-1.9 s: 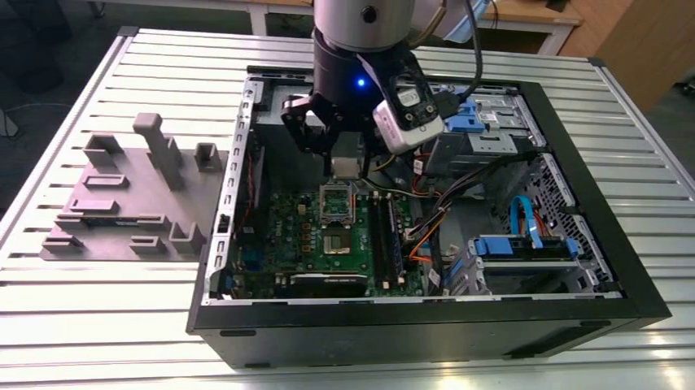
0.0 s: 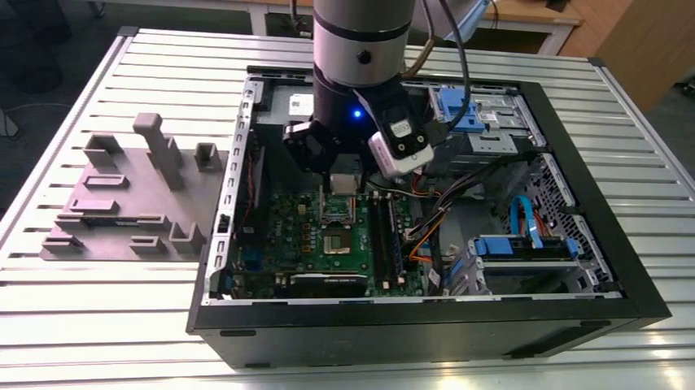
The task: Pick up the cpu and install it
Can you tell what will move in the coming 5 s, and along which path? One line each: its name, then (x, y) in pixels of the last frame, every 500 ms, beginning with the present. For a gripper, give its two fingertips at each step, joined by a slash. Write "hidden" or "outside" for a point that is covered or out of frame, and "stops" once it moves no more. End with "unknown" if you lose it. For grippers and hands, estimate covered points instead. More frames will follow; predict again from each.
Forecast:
silver square CPU: (343, 184) (342, 188) (342, 189) (342, 190) (342, 190) (341, 193) (341, 199) (341, 207) (341, 212) (340, 218) (339, 223)
gripper: (360, 189)/(330, 189) (360, 193)/(330, 193) (359, 194)/(330, 194) (359, 194)/(330, 195) (359, 194)/(330, 195) (359, 197)/(330, 197) (358, 201)/(330, 202) (358, 209)/(330, 210) (357, 216)/(329, 216) (357, 222)/(329, 223) (357, 228)/(329, 229)

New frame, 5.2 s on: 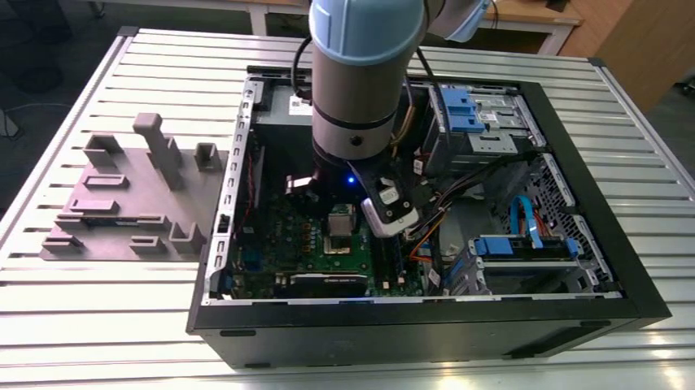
silver square CPU: (339, 225) (339, 225) (339, 226) (339, 226) (338, 230) (337, 233) (337, 236) stops
gripper: (356, 230)/(329, 230) (356, 230)/(329, 231) (356, 230)/(329, 231) (356, 230)/(329, 231) (355, 234)/(328, 234) (354, 238)/(327, 238) (352, 240)/(326, 240) stops

